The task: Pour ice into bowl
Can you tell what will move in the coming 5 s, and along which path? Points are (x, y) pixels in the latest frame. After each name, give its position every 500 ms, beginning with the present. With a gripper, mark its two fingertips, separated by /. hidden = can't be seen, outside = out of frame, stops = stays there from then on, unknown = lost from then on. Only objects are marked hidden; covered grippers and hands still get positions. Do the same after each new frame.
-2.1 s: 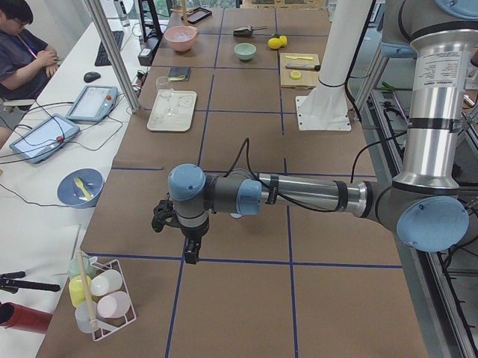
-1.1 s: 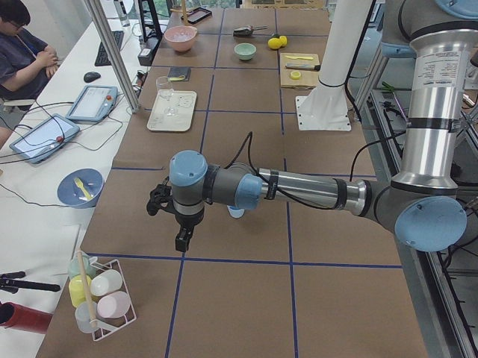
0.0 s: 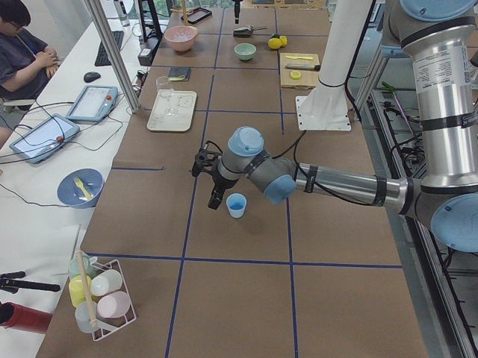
green bowl: (245, 51) (245, 51) (246, 51) (246, 50) (246, 50) (235, 54) (237, 83) (238, 104) (237, 114) (236, 124) (235, 128)
robot's left gripper: (208, 207)/(216, 185) (219, 202)/(224, 180) (218, 201)/(223, 179) (219, 201)/(224, 179) (225, 194)/(229, 173) (227, 190)/(232, 169) (230, 192)/(234, 171) (230, 192)/(234, 172) (230, 192)/(234, 171) (230, 192)/(235, 172) (241, 201)/(244, 180)
robot's right gripper: (239, 24)/(239, 20) (243, 43)/(244, 38) (246, 49)/(247, 44) (248, 50)/(248, 49) (250, 47)/(250, 47) (239, 53)/(239, 53) (241, 79)/(241, 78) (244, 101)/(245, 101) (244, 112)/(244, 111) (241, 120)/(241, 119) (238, 120)/(240, 115)

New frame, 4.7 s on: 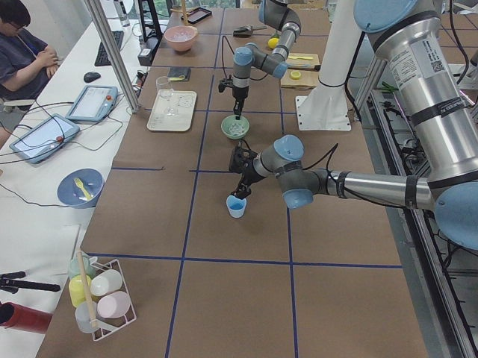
light blue cup: (236, 206) (236, 206) (236, 206) (236, 206) (236, 206) (236, 205) (235, 205) (235, 206) (234, 205) (234, 204) (234, 187)
robot's left gripper: (233, 194)/(237, 174) (247, 204)/(249, 183) (257, 211)/(256, 192) (252, 214)/(252, 194) (245, 215)/(244, 196) (240, 217)/(240, 199) (237, 218)/(236, 199) (234, 218)/(234, 200) (234, 218)/(233, 200) (232, 215)/(232, 201) (231, 197)/(232, 184)
robot's right gripper: (240, 121)/(241, 119) (235, 115)/(239, 108) (230, 99)/(237, 92) (229, 92)/(235, 85) (229, 91)/(235, 84) (229, 90)/(235, 83) (229, 89)/(235, 82) (228, 89)/(235, 82) (228, 88)/(234, 82) (228, 88)/(234, 81) (229, 82)/(235, 76)

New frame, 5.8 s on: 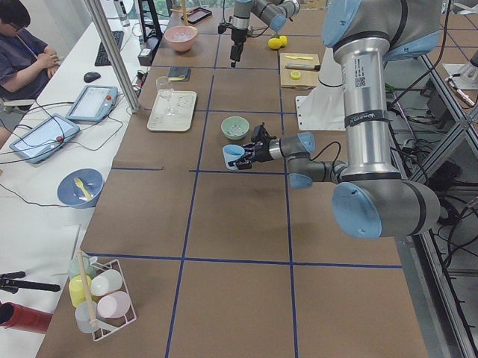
light blue cup: (234, 157) (232, 145) (231, 133) (229, 126) (227, 125) (224, 122) (223, 118) (221, 113) (221, 115) (223, 119) (224, 119)
robot's left gripper: (229, 161)/(233, 152) (228, 143)/(233, 135) (226, 134)/(231, 131) (224, 127)/(230, 128) (221, 122)/(227, 128) (219, 120)/(225, 130) (217, 112)/(222, 125) (215, 108)/(219, 122) (215, 106)/(219, 120) (216, 112)/(222, 125) (219, 118)/(225, 126)

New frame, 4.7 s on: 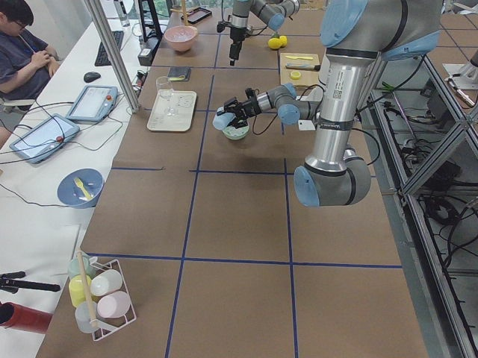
light blue cup: (223, 120) (225, 119) (226, 124) (229, 142) (232, 161) (231, 175) (229, 185) (226, 194) (226, 199) stops
robot's left gripper: (217, 115)/(223, 126) (220, 119)/(226, 125) (221, 123)/(226, 125) (223, 146)/(229, 144) (226, 165)/(232, 160) (230, 185)/(235, 177) (226, 197)/(230, 185) (223, 204)/(225, 192) (222, 207)/(224, 194) (224, 211)/(226, 198) (226, 210)/(228, 197)

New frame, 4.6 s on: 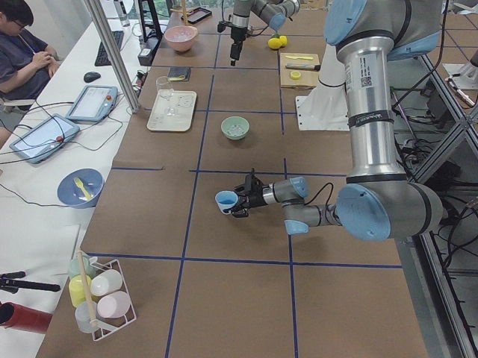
green bowl: (235, 128) (235, 128) (235, 128) (235, 128) (235, 128) (235, 128) (235, 128) (235, 128) (235, 128) (235, 124) (235, 102)
robot's left gripper: (224, 211)/(226, 198) (226, 209)/(228, 197) (229, 208)/(232, 190) (231, 207)/(235, 189) (236, 212)/(240, 194) (243, 210)/(248, 192) (253, 205)/(259, 187) (256, 194)/(264, 175) (246, 190)/(257, 173) (227, 192)/(242, 177) (214, 195)/(230, 182)
robot's right gripper: (235, 68)/(239, 62) (235, 68)/(239, 62) (235, 68)/(238, 62) (235, 68)/(238, 62) (237, 72)/(240, 66) (235, 86)/(239, 79) (232, 106)/(236, 98) (234, 120)/(237, 111) (239, 125)/(242, 116) (240, 125)/(241, 121) (241, 117)/(241, 117)

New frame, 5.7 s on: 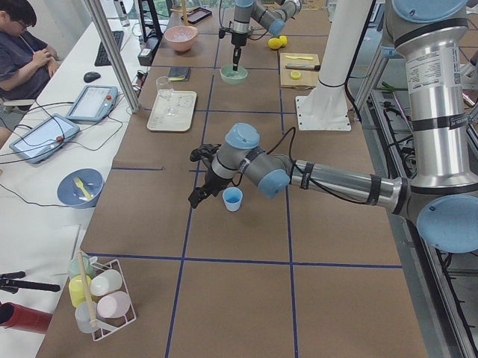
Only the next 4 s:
green bowl: (234, 74) (236, 62) (239, 50) stops
robot's left gripper: (191, 207)/(211, 197) (190, 224)/(207, 207) (190, 225)/(205, 205) (190, 225)/(204, 205) (189, 224)/(203, 204) (189, 225)/(203, 205) (189, 229)/(203, 208) (192, 245)/(202, 221) (206, 256)/(214, 230)
robot's right gripper: (237, 69)/(237, 69) (237, 47)/(237, 46) (239, 40)/(239, 40) (241, 41)/(241, 41) (241, 38)/(240, 33) (240, 21)/(237, 15) (243, 8)/(240, 3) stops

